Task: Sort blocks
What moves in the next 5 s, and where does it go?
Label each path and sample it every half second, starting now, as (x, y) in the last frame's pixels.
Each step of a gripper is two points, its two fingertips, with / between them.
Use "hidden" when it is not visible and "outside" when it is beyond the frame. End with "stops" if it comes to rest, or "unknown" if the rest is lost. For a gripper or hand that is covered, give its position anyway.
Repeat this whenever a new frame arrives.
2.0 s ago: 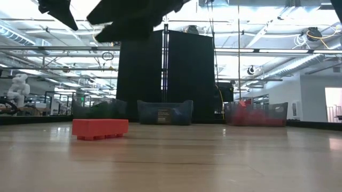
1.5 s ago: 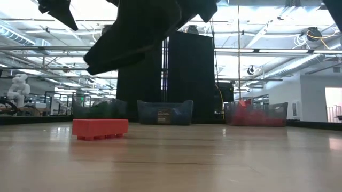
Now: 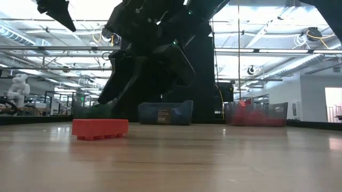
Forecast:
red toy brick: (100, 129) (100, 129) (98, 129) (97, 127) (72, 89) (82, 36) (88, 12) (109, 30) (128, 56) (146, 70) (163, 80)
robot's right gripper: (114, 119)/(103, 109) (115, 141)/(104, 128) (113, 138)/(106, 131) (112, 137)/(106, 131) (89, 105)/(87, 102) (94, 55)/(92, 57) (101, 22)/(99, 27) (115, 37)/(112, 40) (134, 62)/(133, 64) (148, 73)/(148, 74) (167, 82)/(168, 83)

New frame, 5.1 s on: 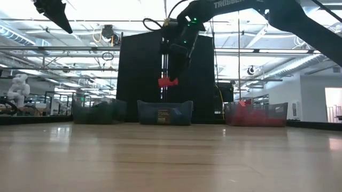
red toy brick: (168, 82) (175, 75) (185, 73) (197, 70) (211, 69) (225, 81) (239, 93) (252, 103) (249, 103) (249, 103) (250, 109)
robot's right gripper: (170, 83)/(171, 84) (177, 73)/(178, 75) (190, 75)/(191, 77) (198, 71)/(199, 73) (212, 70)/(214, 72) (233, 82)/(236, 83) (241, 94)/(246, 94) (252, 106)/(256, 106) (247, 105)/(252, 106) stops

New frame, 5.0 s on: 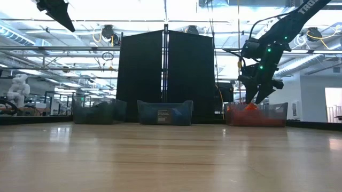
robot's left gripper: (73, 30)/(73, 30) (73, 30)/(73, 30) (73, 31)/(73, 31) (74, 30)/(74, 30) (78, 28)/(78, 28) outside (82, 8)/(82, 8) (69, 11)/(69, 11) (58, 19)/(58, 19) (56, 17)/(56, 17) (56, 15)/(56, 15)
robot's right gripper: (245, 106)/(254, 106) (244, 99)/(253, 100) (242, 82)/(251, 83) (233, 58)/(241, 61) (219, 45)/(225, 50) outside/(214, 3) outside/(220, 1) outside/(253, 10) (268, 3)/(261, 18) (270, 15)/(263, 29) (268, 26)/(260, 40)

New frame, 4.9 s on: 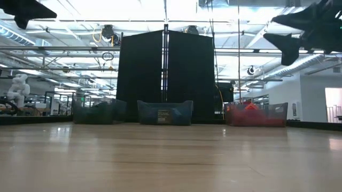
robot's left gripper: (56, 16)/(56, 16) (59, 13)/(59, 13) (89, 44)/(89, 44) (88, 56)/(88, 56) stops
robot's right gripper: (267, 28)/(259, 42) (269, 26)/(260, 41) (269, 25)/(261, 41) (267, 41)/(259, 54) (264, 47)/(258, 59) stops

